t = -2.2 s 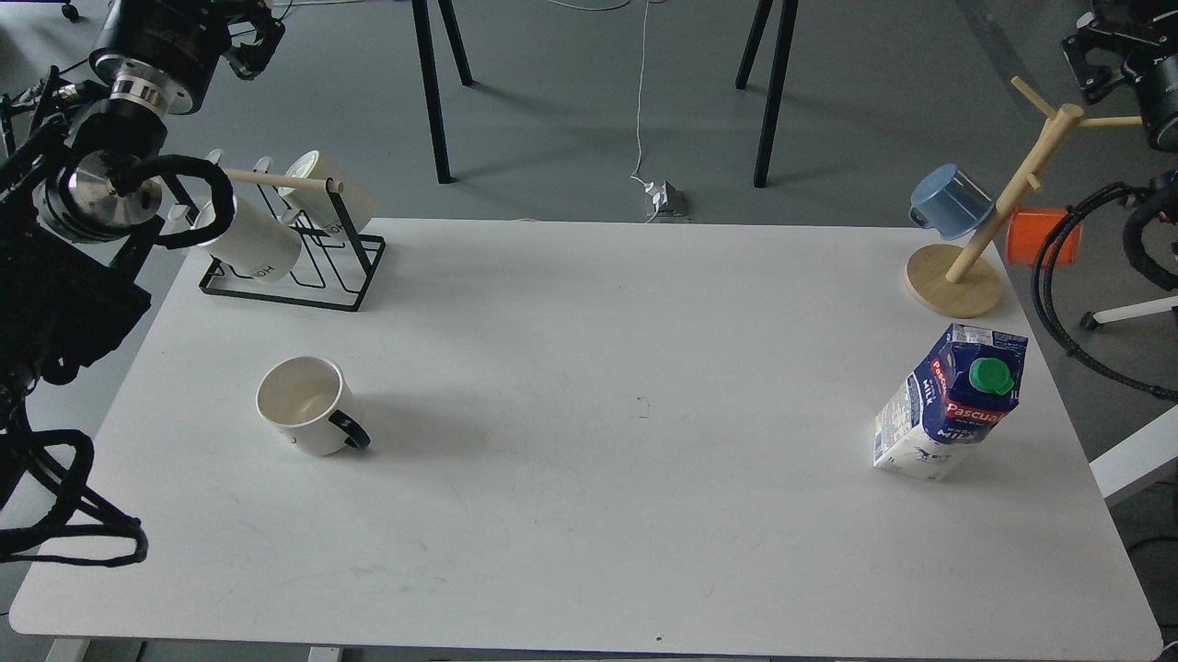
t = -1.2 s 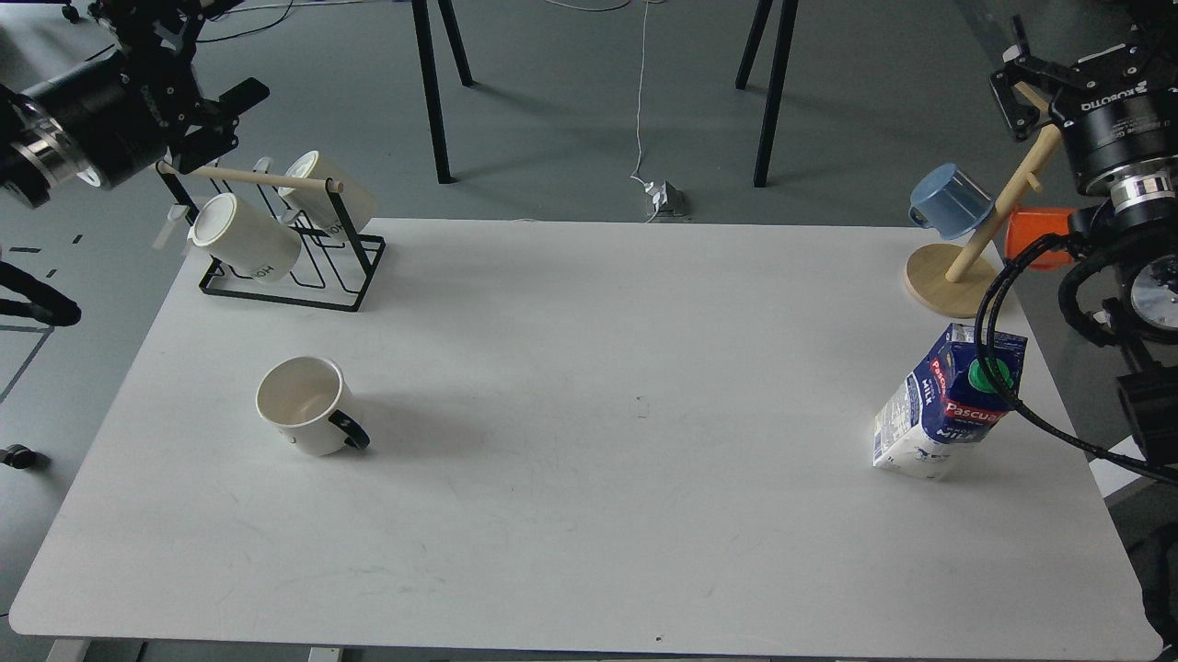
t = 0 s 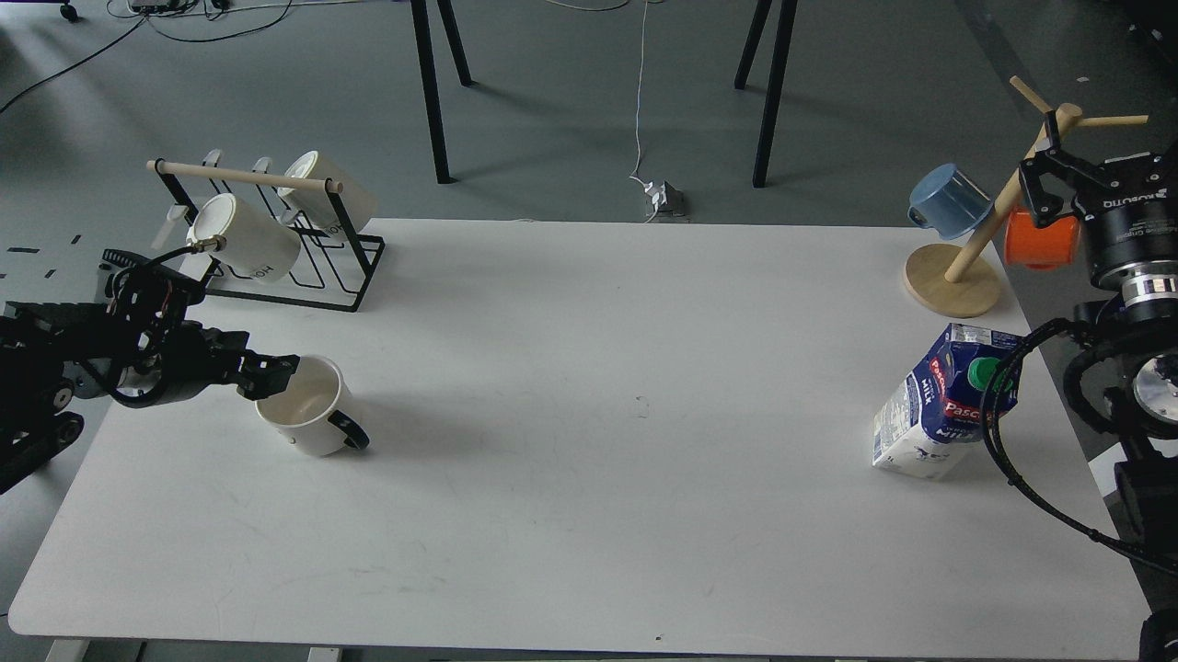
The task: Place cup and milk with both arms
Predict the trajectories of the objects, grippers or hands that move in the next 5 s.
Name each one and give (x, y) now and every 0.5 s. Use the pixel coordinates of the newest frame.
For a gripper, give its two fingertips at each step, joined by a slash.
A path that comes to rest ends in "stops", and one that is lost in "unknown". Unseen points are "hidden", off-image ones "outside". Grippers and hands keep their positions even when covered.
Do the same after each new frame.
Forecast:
white mug with black handle: (307, 405) (316, 409) (381, 378) (530, 327) (617, 400) (630, 417) stops
robot's left gripper: (290, 367)/(246, 348) (282, 393)/(274, 390) (309, 381)/(307, 380) (518, 257)/(514, 255) (605, 385)/(599, 379) (612, 392)/(583, 365) (609, 143)/(569, 179) outside/(360, 37) (225, 19)/(308, 83) stops
robot's right gripper: (1171, 94)/(1051, 119) (1168, 102)/(1049, 127) (1170, 114)/(1052, 139) outside/(1089, 138) outside/(1123, 164) outside/(1137, 173) outside/(1157, 222) outside/(1104, 382) (1029, 479)/(937, 491) (972, 460)/(884, 468) (983, 409)/(894, 417)

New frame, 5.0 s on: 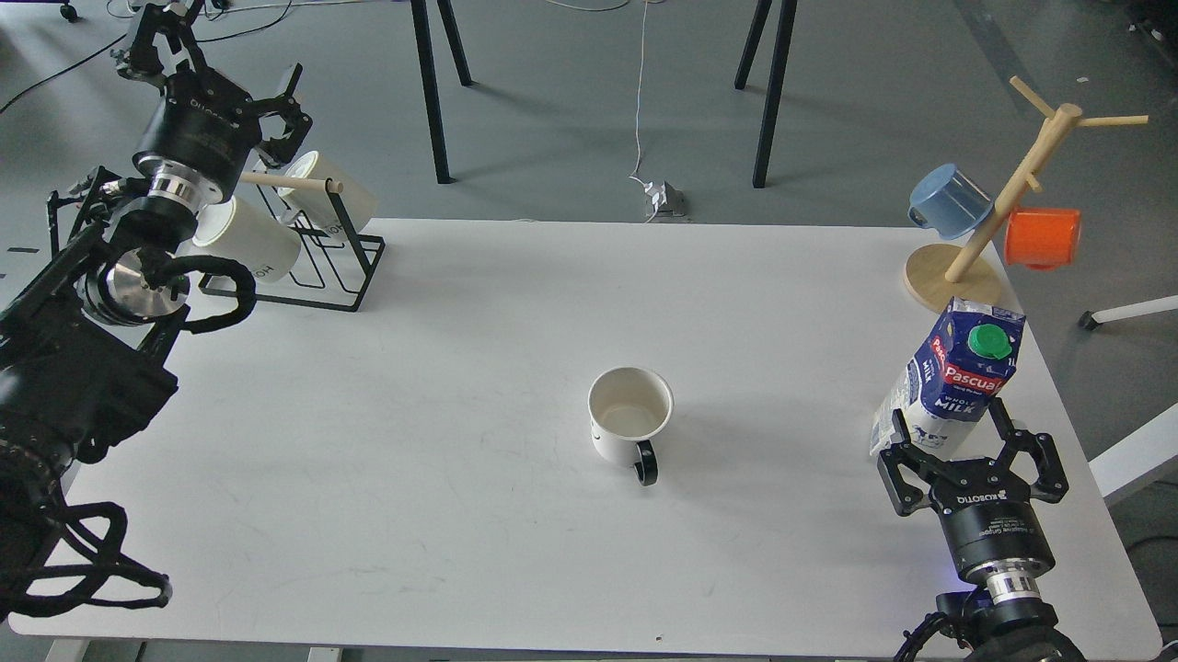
blue and white milk carton with green cap: (946, 384) (943, 399) (950, 394) (957, 393) (926, 388) (812, 371) (751, 380) (742, 389) stops
robot's left gripper: (228, 16)/(311, 82) (223, 19)/(306, 85) (212, 16)/(296, 82) (213, 23)/(296, 89) (202, 25)/(286, 91) (190, 22)/(275, 88) (179, 33)/(263, 99) (178, 34)/(261, 101) (162, 30)/(247, 98) (160, 31)/(245, 99) (160, 13)/(247, 82)
robot's right gripper: (984, 408)/(895, 416) (999, 408)/(909, 415) (1027, 413)/(936, 416) (1021, 401)/(932, 405) (994, 381)/(941, 384) (840, 345)/(792, 357) (764, 363)/(719, 383) (759, 378)/(709, 401) (781, 377)/(706, 409) (788, 402)/(711, 433) (922, 420)/(839, 458)

